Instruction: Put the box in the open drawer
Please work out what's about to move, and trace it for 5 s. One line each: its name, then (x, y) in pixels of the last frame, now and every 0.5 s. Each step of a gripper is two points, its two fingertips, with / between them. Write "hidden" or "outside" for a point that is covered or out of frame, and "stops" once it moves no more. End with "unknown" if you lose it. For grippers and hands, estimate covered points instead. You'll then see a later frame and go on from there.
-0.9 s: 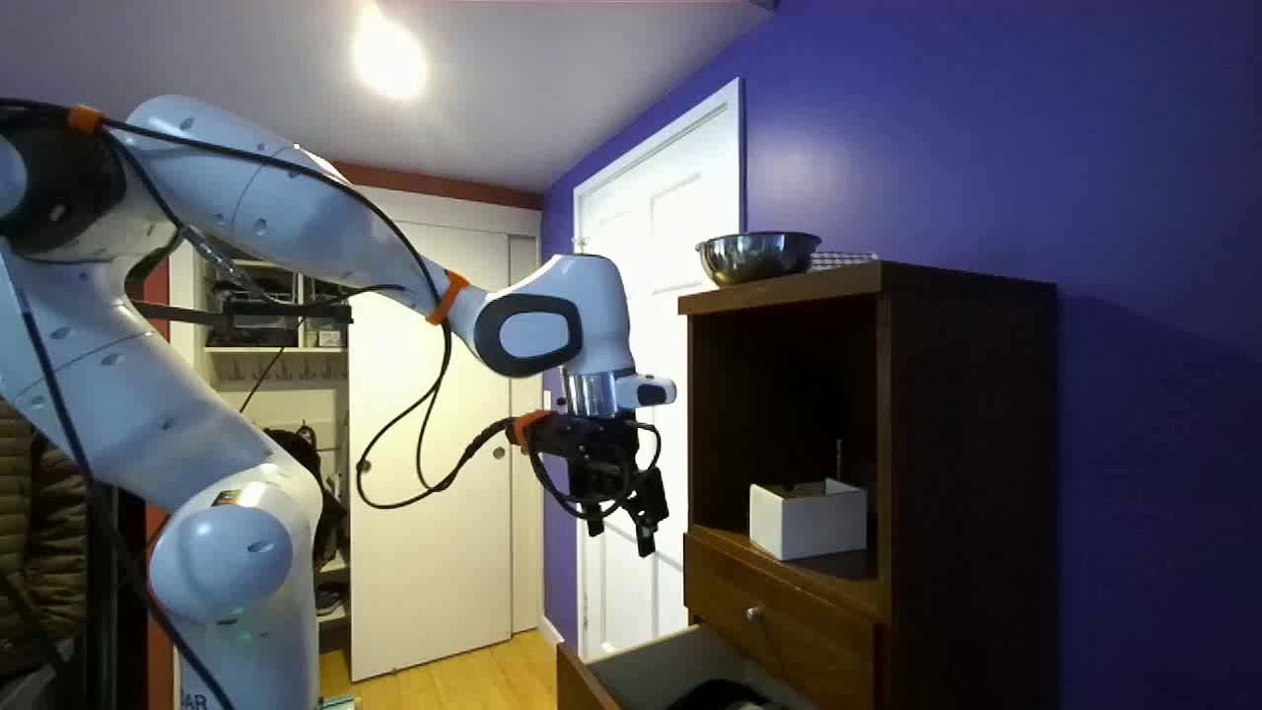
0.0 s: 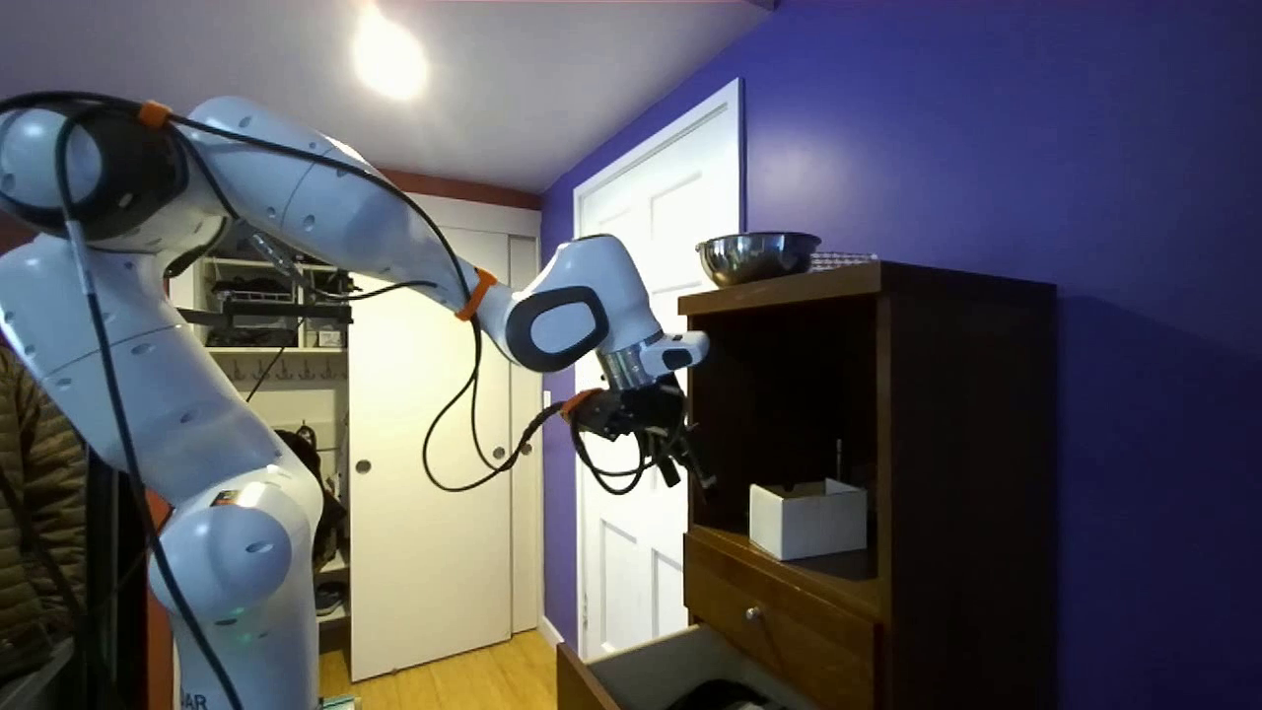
white cardboard box: (807, 519) (807, 519) (807, 519) (807, 519) (803, 513) (738, 492) (659, 566) (620, 624) (631, 633) (661, 660) (689, 685)
gripper: (714, 500)/(678, 484) (797, 471)/(763, 458) (822, 496)/(792, 483) (814, 511)/(802, 506) (794, 500)/(792, 500) (736, 480)/(735, 479) (662, 547)/(660, 546) (624, 603)/(623, 602) (635, 613)/(633, 612) (661, 642)/(660, 640) (702, 654)/(701, 653)

